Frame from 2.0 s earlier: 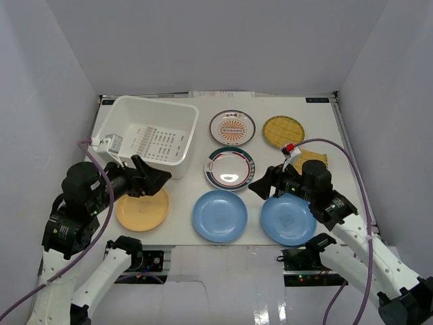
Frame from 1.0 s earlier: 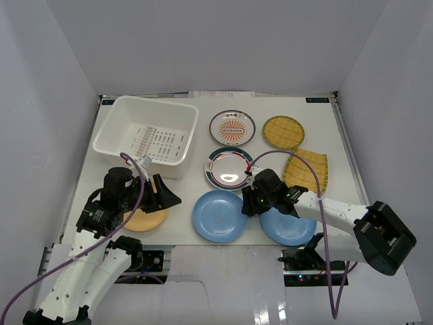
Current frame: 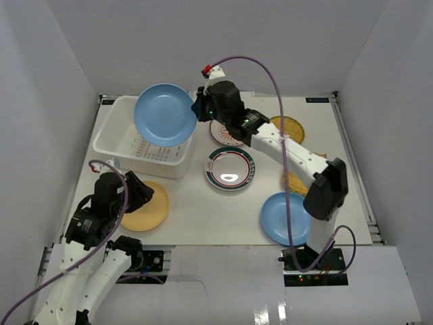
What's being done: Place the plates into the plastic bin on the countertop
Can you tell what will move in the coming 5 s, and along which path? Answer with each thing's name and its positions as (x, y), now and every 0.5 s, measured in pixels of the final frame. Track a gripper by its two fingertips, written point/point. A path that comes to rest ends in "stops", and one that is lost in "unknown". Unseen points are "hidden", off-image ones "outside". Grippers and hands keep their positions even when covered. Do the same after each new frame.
blue plate: (165, 115) (164, 134) (165, 143) (166, 143) (166, 143) (166, 143) (166, 143) (166, 143) hidden hidden hidden
plain yellow plate: (143, 207) (143, 207) (143, 207) (141, 210) (137, 216) (145, 189) (160, 123) (152, 129) (156, 137) (162, 140) (168, 143)
blue plate: (288, 219) (288, 219) (288, 219) (288, 219) (288, 219) (287, 213) (273, 207) (265, 198) (229, 177) (188, 157) (150, 138)
robot's left gripper: (141, 196)/(152, 190) (148, 208)/(162, 197) (154, 205)/(168, 197) (160, 208)/(170, 205) (162, 209)/(162, 209) (161, 173)/(161, 173) (179, 104)/(179, 104) (171, 116)/(171, 116) (160, 121)/(178, 117) (93, 122)/(110, 116) (130, 163)/(146, 157)
robot's right gripper: (192, 108)/(192, 108) (170, 124)/(171, 124) (168, 126)/(177, 123) (236, 188)/(245, 184) (254, 215)/(268, 210) (261, 218)/(261, 218) (252, 211)/(252, 211) (246, 204)/(246, 204) (221, 170)/(221, 170) (165, 130)/(165, 130) (140, 148)/(146, 137)

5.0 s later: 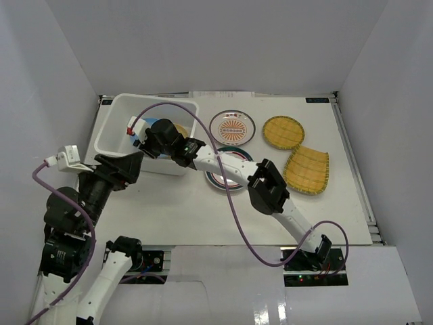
blue plate: (150, 138) (147, 139) (143, 138) (141, 138) (141, 138) (141, 138) hidden hidden hidden hidden hidden
green-rimmed white plate: (229, 169) (229, 169) (229, 169) (229, 169) (221, 162) (170, 125) (148, 124) (143, 132) (139, 137) stops
orange sunburst plate: (232, 128) (232, 128) (232, 128) (232, 128) (232, 128) (232, 128) (232, 128) (232, 128) (232, 128) (233, 110) (228, 88)
robot's left gripper: (126, 157)/(142, 151) (157, 173)/(170, 169) (170, 176)/(183, 173) (166, 167)/(182, 172) (155, 156)/(174, 160) (138, 137)/(158, 145) (134, 150)/(156, 151) (128, 150)/(151, 149) (132, 151)/(154, 150) (134, 151)/(156, 150) (132, 148)/(154, 147)
robot's right gripper: (141, 148)/(145, 141) (198, 114)/(201, 112) (253, 183)/(265, 184) (246, 178)/(247, 179) (259, 164)/(259, 164) (194, 102)/(194, 102) (170, 128)/(171, 128) (174, 127)/(182, 127) (243, 138)/(255, 146) (244, 135)/(244, 135) (250, 99)/(250, 99)

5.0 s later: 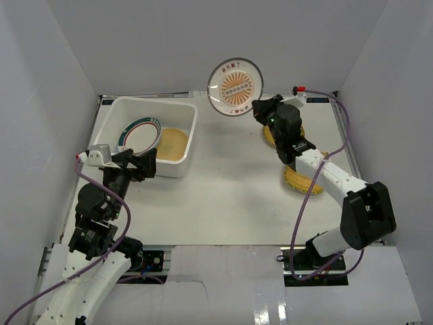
orange sunburst plate: (235, 87) (154, 108) (137, 139) stops
squarish woven plate: (306, 170) (306, 170) (306, 170) (306, 170) (306, 170) (317, 151) (227, 106) (181, 117) (140, 133) (132, 135) (132, 135)
robot's left gripper: (132, 148)/(155, 148) (128, 146)/(150, 145) (132, 145)/(153, 144) (163, 167)/(180, 176) (167, 173)/(183, 183) (165, 163)/(181, 171) (153, 147)/(172, 151) (134, 135)/(156, 135) (135, 136)/(157, 135) (136, 148)/(158, 147) (144, 158)/(166, 157)
robot's right gripper: (253, 102)/(253, 102) (176, 110)/(176, 110) (172, 121)/(182, 123) (314, 153)/(324, 164) (313, 182)/(319, 192) (330, 170)/(331, 170) (258, 115)/(258, 115) (174, 106)/(174, 106) (155, 122)/(167, 123) (264, 113)/(270, 116) (291, 140)/(297, 148)

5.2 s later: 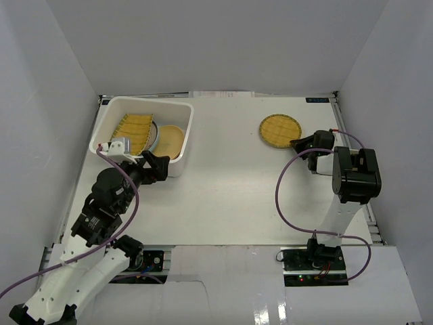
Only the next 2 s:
round woven plate: (280, 131) (241, 103) (194, 101) (150, 123) (131, 133)
robot's left gripper: (145, 158)/(168, 156) (151, 150)/(173, 149) (145, 140)/(165, 140) (141, 141)/(161, 141) (132, 138)/(153, 138)
robot's right gripper: (292, 142)/(292, 143) (275, 110)/(275, 110) (181, 103)/(181, 103) (144, 123)/(157, 125) (188, 130)/(206, 125)

